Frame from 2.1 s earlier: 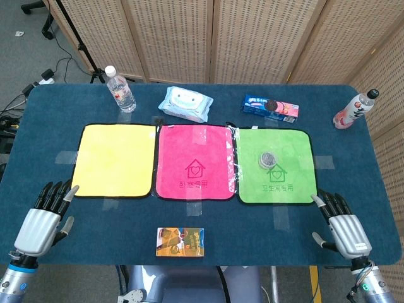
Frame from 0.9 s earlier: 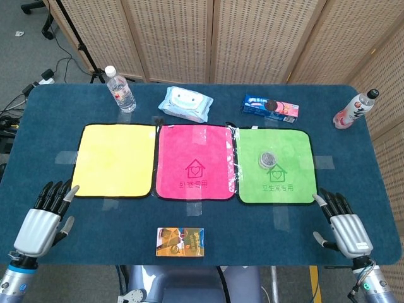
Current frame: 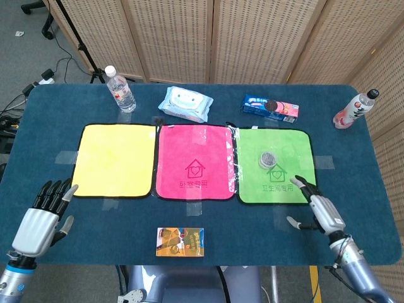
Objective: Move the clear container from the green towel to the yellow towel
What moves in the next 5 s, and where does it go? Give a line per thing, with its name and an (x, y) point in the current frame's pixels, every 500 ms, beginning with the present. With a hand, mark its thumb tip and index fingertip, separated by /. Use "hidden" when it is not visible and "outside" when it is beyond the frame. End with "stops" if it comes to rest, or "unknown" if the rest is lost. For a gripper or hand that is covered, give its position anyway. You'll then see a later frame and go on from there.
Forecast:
small clear round container: (268, 160) (268, 160) (268, 160) (266, 161) (259, 163) (251, 167) (246, 171) (240, 174) (231, 178) (221, 183) (211, 187)
left robot hand: (71, 217)/(77, 186) (74, 216)/(79, 184) (74, 214)/(79, 183) (76, 215)/(82, 183) (77, 216)/(84, 184) (79, 217)/(85, 185) stops
right robot hand: (288, 218)/(291, 179) (270, 186)/(277, 153) (266, 179)/(272, 147) (260, 175)/(266, 145) (251, 179)/(256, 149) (243, 184)/(247, 153) (240, 192)/(244, 161) (235, 198)/(238, 167) (226, 203)/(229, 170) (217, 208)/(219, 175) (207, 213)/(209, 179)

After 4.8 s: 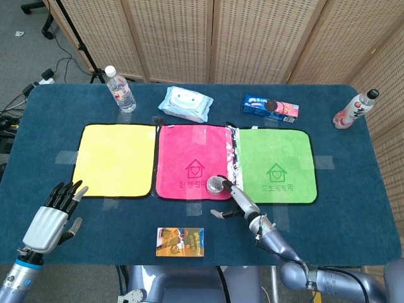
small clear round container: (215, 186) (205, 189) stops
left robot hand: (80, 219)/(87, 187) (80, 219)/(87, 187) (81, 220)/(88, 188) (83, 221)/(91, 190) (84, 223)/(93, 192) (84, 223)/(93, 193) (98, 223)/(111, 194) (120, 216)/(139, 189) (142, 208)/(164, 187) (167, 208)/(187, 189) (191, 205)/(208, 194)
right robot hand: (211, 211)/(213, 177) (201, 215)/(203, 181) (220, 201)/(223, 165) (261, 215)/(261, 178) (297, 225)/(298, 187) (310, 229)/(311, 191) (311, 229)/(313, 191) (314, 229)/(316, 190) (316, 227)/(320, 188) (321, 224)/(327, 185) (326, 221)/(334, 182)

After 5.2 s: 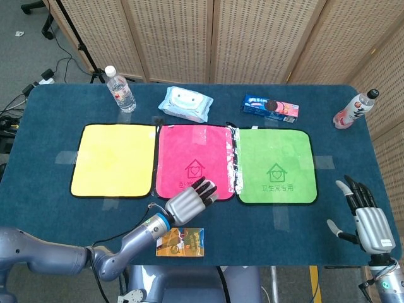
small clear round container: (206, 189) (207, 190) (205, 189) (194, 186) (183, 182) (173, 177) (165, 174) (160, 173) (157, 173) (150, 171) (143, 168)
left robot hand: (201, 203)/(217, 196) (205, 203)/(219, 196) (199, 201)/(210, 199) (188, 198)/(199, 194) (177, 194)/(188, 187) (167, 189)/(178, 183) (159, 186)/(169, 180) (154, 185)/(164, 180) (151, 185)/(162, 180) (144, 183)/(155, 178) (137, 180)/(147, 175)

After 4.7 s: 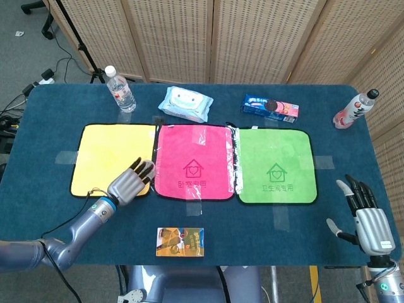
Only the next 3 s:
small clear round container: (146, 170) (141, 167) (136, 167) (132, 161) (127, 159) stops
left robot hand: (141, 182)/(151, 177) (134, 179)/(144, 174) (129, 179)/(140, 174) (124, 174)/(133, 170) (114, 174)/(121, 164) (100, 172)/(107, 156) (98, 174)/(110, 152)

